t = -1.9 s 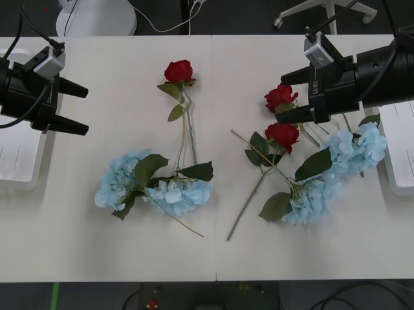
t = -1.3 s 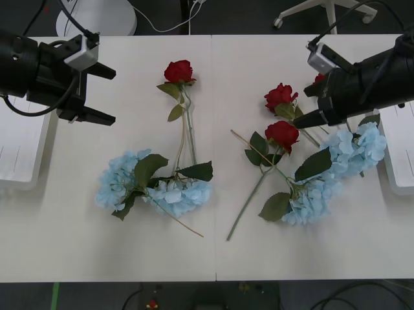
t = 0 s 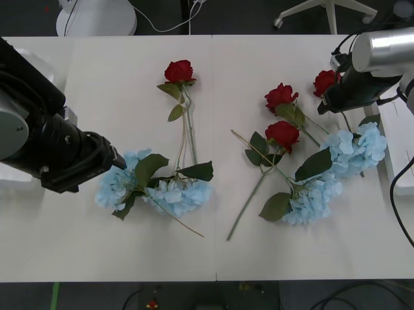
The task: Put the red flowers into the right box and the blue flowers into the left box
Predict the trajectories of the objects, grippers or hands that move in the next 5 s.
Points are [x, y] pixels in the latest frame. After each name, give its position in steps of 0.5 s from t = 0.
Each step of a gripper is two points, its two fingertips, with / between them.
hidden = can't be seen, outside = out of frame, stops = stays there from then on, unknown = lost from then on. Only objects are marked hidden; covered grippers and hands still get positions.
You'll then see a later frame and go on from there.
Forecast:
blue hydrangea: [135, 185] [135, 185] [135, 185] [134, 187] [133, 189] [130, 185] [113, 155] [50, 68] hidden hidden [1, 100]
blue hydrangea: [348, 144] [348, 144] [348, 144] [347, 144] [345, 144] [339, 143] [328, 140] [334, 140] stops
red rose: [336, 107] [336, 107] [336, 107] [336, 107] [336, 107] [334, 107] [332, 104] [364, 79] [408, 49] [412, 78] [413, 89]
robot's left gripper: [120, 168]/[78, 189] [128, 203]/[85, 222] [167, 201]/[134, 225] [176, 198]/[145, 223] [174, 214]/[146, 233] [158, 225]/[158, 225] [133, 202]/[133, 202] [55, 122]/[54, 122] outside outside outside
robot's right gripper: [321, 110]/[354, 102] [322, 113]/[355, 106] [318, 120]/[351, 113] [319, 120]/[349, 114] [323, 121]/[345, 117] [335, 121]/[335, 121] [328, 116]/[328, 116] [377, 87]/[377, 86] outside outside outside

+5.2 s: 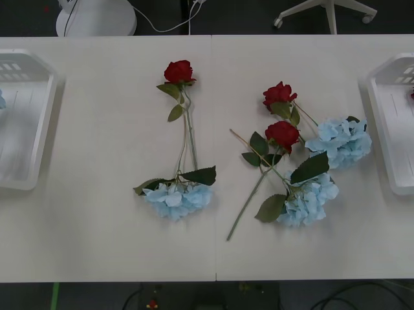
blue hydrangea: [1, 100] [10, 111] stops
blue hydrangea: [336, 138] [336, 138] [336, 138] [336, 138] [338, 140] [345, 147] [352, 154] [348, 154] [351, 156] [369, 149] [377, 127]
red rose: [291, 114] [291, 114] [291, 114] [291, 114] [291, 114] [291, 114] [291, 114] [291, 114] [291, 115] [296, 116] [308, 123]
red rose: [268, 163] [268, 163] [268, 163] [268, 163] [268, 163] [268, 163] [268, 163] [268, 163] [268, 163] [273, 165] [280, 171]
robot's left gripper: outside outside [21, 108]/outside [77, 96]/[47, 71] [95, 110]/[76, 74] [84, 123]/[93, 88] [94, 132]/[118, 106] [123, 159]/[142, 131] [166, 141]/[193, 129] [167, 150]/[196, 144] [165, 156]/[191, 153]
robot's right gripper: outside [369, 98]/[398, 110] [309, 81]/[320, 113] [310, 85]/[312, 115] [329, 95]/[324, 123] [346, 113]/[339, 139] [345, 124]/[339, 149] [328, 125]/[320, 149] [326, 138]/[324, 144] [328, 143]/[328, 144] [371, 114]/[371, 114]

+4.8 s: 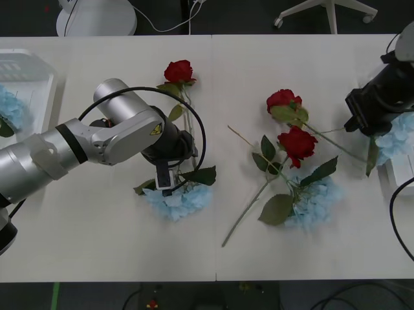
blue hydrangea: [177, 184] [172, 182] [168, 180] [169, 179] [170, 178] [170, 178] [170, 178] [173, 175] [180, 167] [187, 159] [153, 123]
blue hydrangea: [386, 137] [367, 115] [349, 92] [320, 62] [291, 32] [262, 27] [234, 28] [216, 29] [213, 29] [211, 30] [208, 29]
red rose: [301, 118] [315, 128] [329, 137] [326, 133] [323, 129] stops
red rose: [278, 168] [282, 174] [286, 181] stops
robot's left gripper: [166, 157]/[195, 153] [168, 156]/[184, 156] [167, 155]/[167, 155] [169, 149]/[169, 149] [169, 141]/[182, 139] [153, 138]/[186, 133] [148, 146]/[180, 142] [161, 148]/[166, 147] [163, 150]/[163, 150] [173, 127]/[173, 127] [131, 108]/[131, 108]
robot's right gripper: [349, 127]/[349, 128] [373, 105]/[374, 105] [350, 117]/[351, 117] [331, 101]/[332, 100] [291, 65]/[292, 65] [252, 43]/[252, 43] [215, 51]/[215, 51] [213, 51]/[213, 51] [212, 52]/[212, 52] [207, 54]/[207, 54] [204, 52]/[204, 52]

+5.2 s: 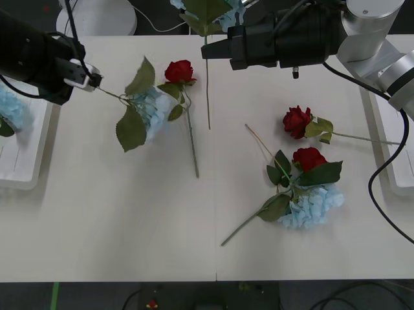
blue hydrangea: [135, 106] [127, 91] [105, 116] [111, 120] stops
blue hydrangea: [207, 28] [204, 28] [200, 28] [197, 30] [193, 31] [189, 34] [185, 36] [182, 38] [180, 39] [178, 40] [174, 38]
robot's left gripper: [92, 84]/[93, 84] [67, 84]/[67, 84] outside outside outside [31, 119]/[25, 107] [94, 116]/[92, 106] [152, 118]/[145, 106] [188, 117]/[177, 108] [196, 116]/[194, 114] [195, 114]/[195, 114]
robot's right gripper: [202, 50]/[202, 50] [199, 49]/[199, 49] [194, 50]/[194, 50] [192, 51]/[192, 51] [188, 52]/[188, 52] [188, 52]/[188, 52] [181, 57]/[182, 57] [175, 61]/[175, 61] [173, 61]/[173, 61] stops

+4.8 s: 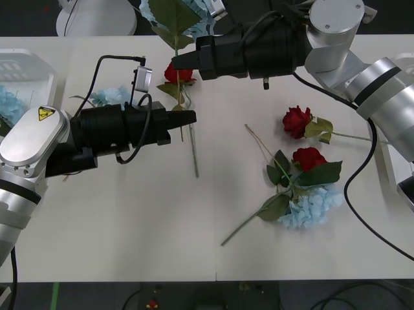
blue hydrangea: [177, 40] [169, 35] [119, 24] hidden hidden hidden hidden hidden hidden hidden hidden
red rose: [323, 128] [323, 128] [323, 128] [323, 128] [323, 128] [323, 128] [323, 128] [325, 126] [337, 108] [350, 91] hidden
robot's left gripper: [195, 115]/[195, 115] [195, 114]/[195, 113] [150, 93]/[150, 93] outside outside outside outside outside [52, 131]/[24, 120] [74, 137]/[47, 123] [98, 145]/[73, 129]
robot's right gripper: [172, 61]/[172, 61] [165, 57]/[179, 58] [170, 71]/[188, 66] [279, 102]/[292, 80] [361, 122]/[360, 89] [358, 141]/[358, 111] [335, 144]/[339, 116] [337, 144]/[341, 124] [337, 135]/[337, 135] [344, 111]/[344, 111] outside

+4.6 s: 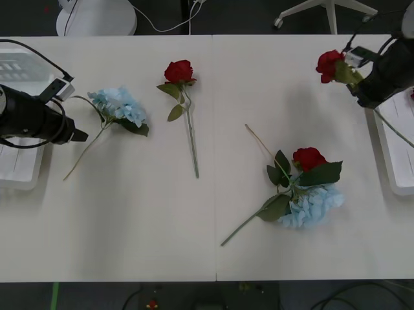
red rose: [413, 94] [413, 94] [413, 94] [411, 96] [406, 99] [401, 103] [398, 105] stops
red rose: [354, 86] hidden hidden hidden hidden hidden [404, 96] stops
robot's left gripper: [85, 136]/[59, 122] [99, 148]/[74, 131] [107, 152]/[86, 139] [96, 146]/[96, 146] [92, 120]/[92, 120] outside outside outside outside outside [81, 98]/[47, 93]
robot's right gripper: [363, 102]/[363, 101] outside outside outside outside [384, 95]/[412, 102] [312, 79]/[342, 96] [279, 107]/[304, 132] [275, 144]/[305, 158] [283, 165]/[312, 178] [280, 175]/[310, 186]

